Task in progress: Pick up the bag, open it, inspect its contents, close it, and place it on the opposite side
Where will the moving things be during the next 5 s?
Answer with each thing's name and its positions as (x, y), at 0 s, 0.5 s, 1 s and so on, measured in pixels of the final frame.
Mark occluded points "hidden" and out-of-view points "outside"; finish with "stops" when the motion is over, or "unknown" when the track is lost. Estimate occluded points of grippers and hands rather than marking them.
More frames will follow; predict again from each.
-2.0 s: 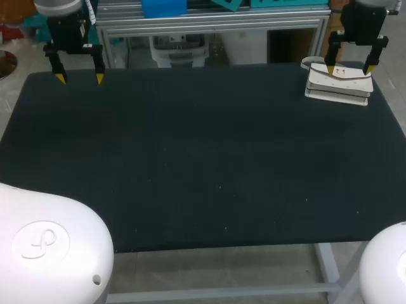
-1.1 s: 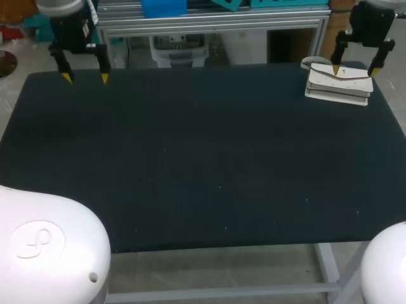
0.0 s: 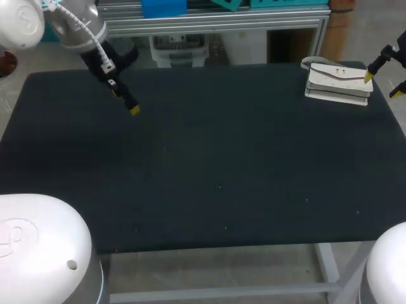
white handbag: (339, 84) (339, 84) (339, 84) (339, 84) (339, 84) (337, 84) (330, 83) (319, 86) (313, 88) stops
robot's left gripper: (127, 100) (133, 98) (143, 99) (146, 99) (147, 98) (149, 99) (149, 99) (145, 100) (142, 102) (141, 105) (135, 107)
robot's right gripper: (381, 88) (382, 92) (383, 92) (384, 89) (375, 86) (371, 80) (363, 82) (351, 89) (347, 92) (348, 89) (343, 91)

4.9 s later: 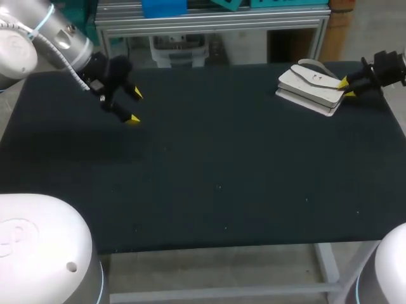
white handbag: (311, 89) (310, 89) (308, 89) (299, 97) (290, 104) (282, 111) (266, 117) (252, 126) (239, 135) (228, 140) (220, 143)
robot's left gripper: (136, 107) (131, 110) (127, 111) (127, 110) (131, 110) (132, 112) (134, 113) (137, 113) (140, 119) stops
robot's right gripper: (344, 90) (339, 94) (337, 96) (326, 101) (320, 106) (314, 111) (305, 112) (284, 121) (272, 128) (260, 133) (252, 136)

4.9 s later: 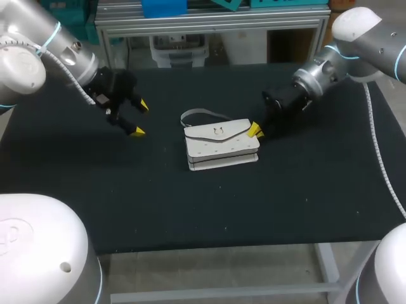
white handbag: (221, 143) (213, 144) (205, 146) stops
robot's right gripper: (254, 135) (245, 141) (238, 143) (236, 141) (240, 136) (253, 128) (254, 119) (255, 116) (248, 111) (247, 119) (237, 134)

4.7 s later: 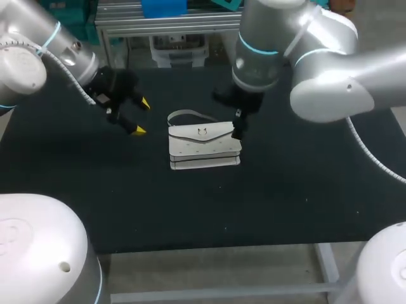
robot's left gripper: (143, 118) (152, 123) (162, 123) (168, 122) (168, 124) (169, 124) (170, 125) (172, 125) (178, 133) (183, 135) (182, 128)
robot's right gripper: (242, 122) (236, 139) (234, 144) (231, 144) (228, 143) (226, 143) (223, 148) stops

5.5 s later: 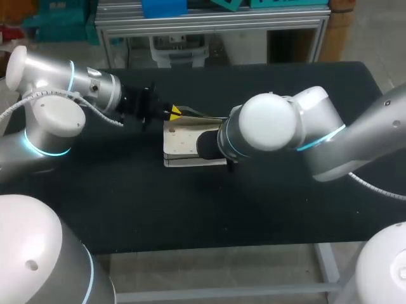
white handbag: (199, 140) (199, 140) (199, 140) (199, 140) (199, 139) (199, 138) (199, 136) (193, 131) (191, 123) (192, 118) (193, 114)
robot's left gripper: (176, 114) (174, 113) (179, 116) (185, 112) (189, 110) (188, 111) (189, 110) (185, 104) (181, 92) (181, 86) (180, 84)
robot's right gripper: (221, 147) (222, 148) (222, 148) (222, 148) (222, 148) (222, 148) (222, 148) (222, 141) (228, 127) (231, 116) (230, 113)

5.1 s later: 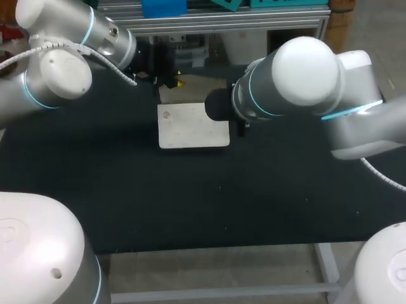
white handbag: (193, 113) (199, 115) (200, 113) (199, 109) stops
robot's left gripper: (181, 81) (185, 83) (186, 80) (184, 74) stops
robot's right gripper: (229, 110) (223, 95) (218, 98) (216, 103) (219, 106) (215, 107) (215, 112) (214, 112) (214, 112) (214, 110) (214, 101)

